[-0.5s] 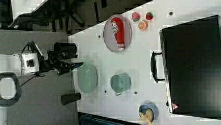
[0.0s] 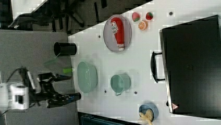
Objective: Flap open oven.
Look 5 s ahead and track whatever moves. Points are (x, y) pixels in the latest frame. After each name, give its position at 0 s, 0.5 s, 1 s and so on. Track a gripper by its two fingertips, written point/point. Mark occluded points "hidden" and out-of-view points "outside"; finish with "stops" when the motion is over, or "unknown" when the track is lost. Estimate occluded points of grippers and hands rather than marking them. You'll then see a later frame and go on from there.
oven door with black handle: (163, 66) (163, 66) (163, 66) (163, 66) (163, 66) (163, 66) (163, 66) (161, 66) (158, 66) (155, 66) (156, 65)
black robot gripper: (80, 97)/(71, 77) (94, 93)/(88, 80) (108, 89)/(104, 82) (124, 85)/(122, 82) (143, 82)/(140, 80) (154, 75)/(151, 74) (160, 70)/(157, 70) (158, 68)/(156, 69) (153, 67)/(150, 67) (148, 66)/(146, 66) (149, 67)/(147, 67)

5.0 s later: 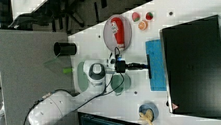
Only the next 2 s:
black robot gripper: (150, 67)/(147, 67) (127, 61)/(125, 59) (106, 56)/(104, 53) (96, 68)/(94, 65) (88, 78)/(86, 74)

